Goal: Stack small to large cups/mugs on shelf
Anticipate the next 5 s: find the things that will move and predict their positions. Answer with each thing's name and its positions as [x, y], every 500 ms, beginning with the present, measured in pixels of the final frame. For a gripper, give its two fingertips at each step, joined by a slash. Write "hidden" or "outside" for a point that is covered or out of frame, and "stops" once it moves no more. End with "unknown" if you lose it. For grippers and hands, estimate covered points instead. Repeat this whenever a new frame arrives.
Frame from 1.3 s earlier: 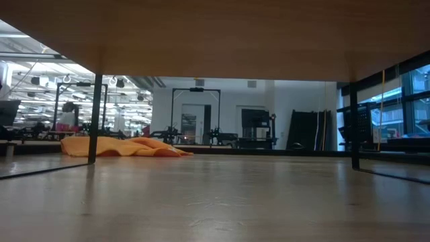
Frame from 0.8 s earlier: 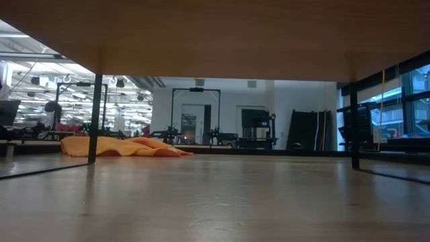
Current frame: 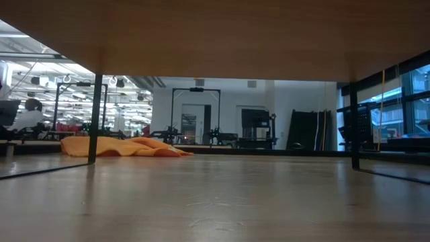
left gripper: outside outside outside outside outside outside outside outside [125, 39]/[95, 13] [128, 55]/[98, 32] [129, 56]/[99, 34]

